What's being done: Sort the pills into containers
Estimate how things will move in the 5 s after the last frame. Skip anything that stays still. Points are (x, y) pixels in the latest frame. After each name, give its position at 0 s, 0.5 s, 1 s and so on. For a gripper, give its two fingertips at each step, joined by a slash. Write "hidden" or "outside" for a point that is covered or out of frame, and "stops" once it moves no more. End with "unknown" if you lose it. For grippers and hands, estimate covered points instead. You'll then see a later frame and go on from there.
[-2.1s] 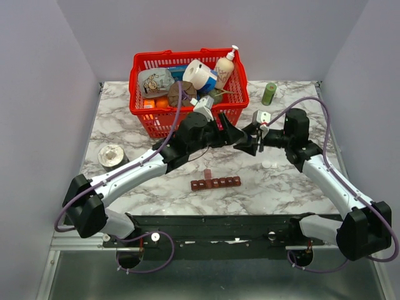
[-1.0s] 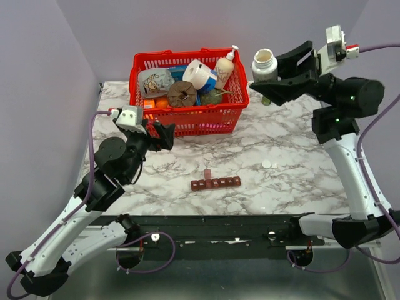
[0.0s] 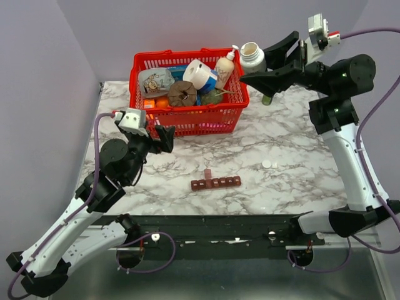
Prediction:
white pill bottle: (252, 59) (239, 113) (231, 153) (222, 172) (218, 177) (218, 180) (218, 181) (217, 181) (217, 180) hidden hidden
robot's left gripper: (149, 121)/(173, 126) (150, 130)/(174, 138) (149, 140)/(171, 149) (144, 143)/(167, 151) (142, 142)/(165, 151) stops
robot's right gripper: (240, 77)/(242, 59) (228, 125)/(229, 112) (229, 165)/(227, 152) (223, 182)/(222, 170) (222, 185)/(220, 174) stops

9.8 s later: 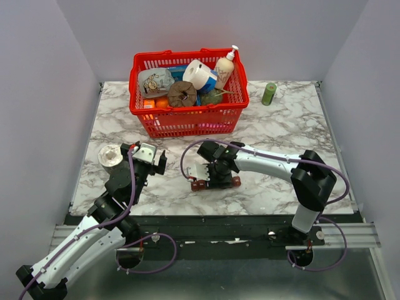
white pill bottle: hidden hidden (219, 154) (248, 101) (263, 101) (275, 100) (278, 99) (278, 99) (277, 99) (276, 100) (274, 102)
white bottle cap: hidden hidden (266, 164) (266, 164) (266, 164) hidden hidden hidden hidden hidden (200, 142)
robot's left gripper: (140, 142)/(164, 149) (139, 142)/(163, 149) (150, 137)/(173, 144) (177, 130)/(195, 142) (227, 143)/(238, 161) (257, 147)/(268, 161) (257, 157)/(271, 169) (260, 161)/(273, 172) (262, 161)/(272, 170) (266, 162)/(271, 166) (252, 164)/(252, 164)
robot's right gripper: (223, 188)/(221, 176) (220, 184)/(218, 171) (221, 165)/(220, 152) (241, 113)/(241, 100) (254, 116)/(251, 103) (267, 112)/(269, 97) (269, 111)/(271, 96) (268, 111)/(270, 97) (268, 111)/(270, 97) (268, 110)/(270, 97) (266, 113)/(268, 100)

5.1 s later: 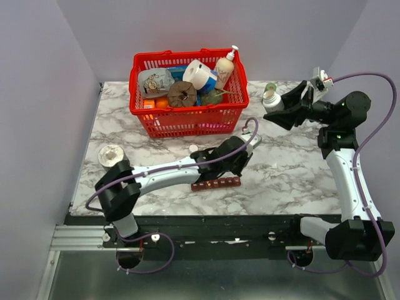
white pill bottle: (273, 103) (271, 108) (270, 110) (269, 111) (269, 111) (269, 111) (269, 111) (269, 111) (269, 112) (264, 117) (238, 138)
white bottle cap: (193, 149) hidden hidden hidden hidden hidden hidden hidden hidden hidden (208, 141)
robot's left gripper: (246, 164)/(246, 164) (194, 150)/(210, 156) (186, 145)/(203, 147) (186, 146)/(202, 146) (184, 149)/(200, 155) (188, 149)/(202, 154) (190, 151)/(200, 154) (187, 152)/(199, 156) (192, 152)/(199, 154) (193, 150)/(201, 153) (203, 140)/(207, 140)
robot's right gripper: (265, 114)/(268, 102) (264, 119)/(266, 107) (262, 122)/(265, 110) (262, 122)/(265, 111) (262, 122)/(264, 111) (262, 123)/(264, 111) (262, 123)/(264, 111) (262, 123)/(264, 111) (262, 123)/(264, 111) (259, 127)/(261, 115) (232, 151)/(233, 138)

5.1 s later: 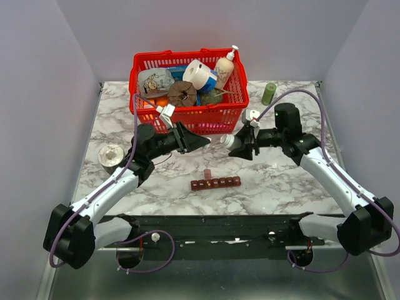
white pill bottle: (232, 142) (224, 143) (223, 144) (222, 142) (222, 142) (222, 143) (221, 145) (220, 144) (219, 141) (219, 137) (221, 140)
white bottle cap: (208, 141) (211, 139) (213, 140) (214, 139) (215, 138) (216, 139) (215, 140) (213, 139) (213, 136) (212, 133) (213, 137)
robot's left gripper: (206, 140)/(209, 139) (211, 136)/(212, 134) (211, 137)/(214, 136) (211, 136)/(215, 134) (214, 134)/(218, 134) (212, 133)/(217, 133) (214, 135)/(218, 137) (211, 133)/(213, 137) (202, 129)/(208, 135) (193, 132)/(205, 128) (202, 139)/(213, 133)
robot's right gripper: (229, 153)/(230, 140) (223, 154)/(225, 142) (220, 155)/(221, 142) (219, 154)/(220, 142) (219, 154)/(221, 142) (217, 154)/(219, 143) (217, 157)/(217, 148) (218, 157)/(215, 148) (217, 154)/(215, 144) (217, 149)/(217, 136) (214, 150)/(215, 136)

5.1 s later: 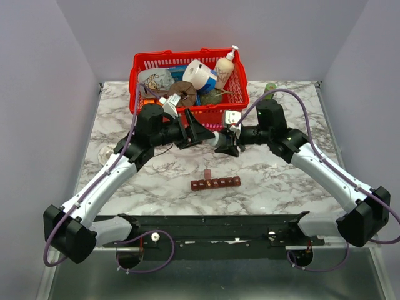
white pill bottle: (222, 141) (222, 141) (222, 141) (220, 147) (214, 156) (212, 151) (212, 142) stops
white bottle cap: (213, 138) (214, 138) (214, 138) (212, 144) (209, 152) (204, 148) (203, 140) (204, 141) stops
robot's left gripper: (203, 140)/(214, 134) (206, 138)/(216, 134) (210, 138)/(215, 135) (210, 142)/(214, 142) (206, 145)/(211, 155) (192, 133)/(199, 138) (196, 137)/(206, 132) (200, 138)/(207, 134) (202, 138)/(208, 133) (203, 139)/(210, 134) (200, 141)/(209, 137)
robot's right gripper: (215, 150)/(215, 136) (215, 150)/(216, 136) (215, 150)/(216, 136) (214, 158)/(214, 145) (212, 169)/(207, 160) (211, 163)/(209, 152) (212, 151)/(213, 137) (212, 152)/(212, 138) (210, 154)/(211, 140) stops

